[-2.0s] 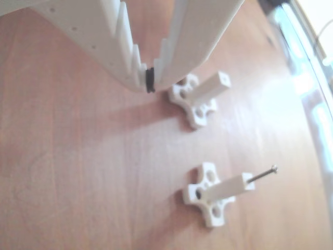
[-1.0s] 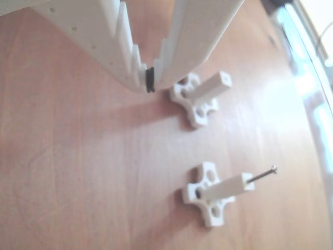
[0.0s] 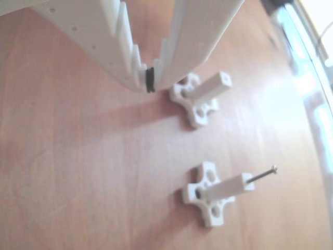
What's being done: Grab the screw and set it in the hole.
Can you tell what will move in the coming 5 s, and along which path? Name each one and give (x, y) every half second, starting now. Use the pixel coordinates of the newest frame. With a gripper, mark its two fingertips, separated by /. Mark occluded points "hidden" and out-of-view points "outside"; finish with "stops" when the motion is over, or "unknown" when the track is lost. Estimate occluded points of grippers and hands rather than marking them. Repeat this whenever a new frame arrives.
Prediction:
silver screw: (262, 175) (264, 174) (279, 159) (246, 151) (227, 141) (176, 131) (180, 121) (174, 113) (173, 108) (163, 105) (166, 99)
white gripper: (148, 90)/(153, 90) (148, 90)/(153, 90) (148, 91)/(153, 91) (148, 95)/(154, 94) (149, 103)/(157, 102) (149, 93)/(168, 94) (149, 92)/(188, 94) (149, 92)/(195, 94) stops

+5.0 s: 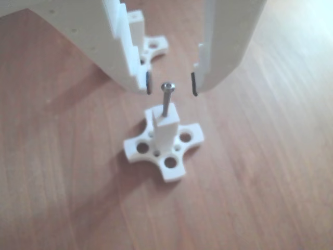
silver screw: (166, 99) (166, 95) (165, 91) (164, 88) (164, 88) (164, 90) (162, 91) (159, 88) (159, 88) (157, 92) (155, 93)
white gripper: (149, 92)/(196, 94) (149, 92)/(196, 94) (149, 92)/(196, 93) (149, 92)/(195, 93) (149, 92)/(191, 93) (149, 92)/(185, 93) (149, 92)/(185, 94) (149, 92)/(185, 94) (149, 92)/(185, 94) (149, 93)/(181, 94) (149, 93)/(171, 93)

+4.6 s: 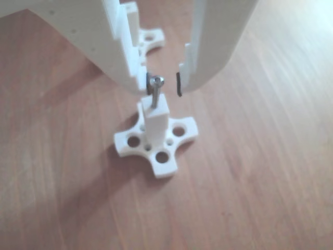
white gripper: (149, 93)/(180, 94) (149, 93)/(168, 93) (149, 93)/(159, 92) stops

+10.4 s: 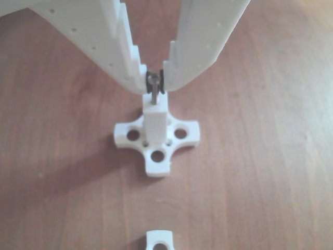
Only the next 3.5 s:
silver screw: (154, 91) (163, 78) (163, 59) (166, 89) (253, 58) (295, 53) (273, 78) (241, 87)
white gripper: (149, 91)/(163, 92) (149, 91)/(192, 93) (149, 92)/(198, 94) (148, 91)/(153, 91) stops

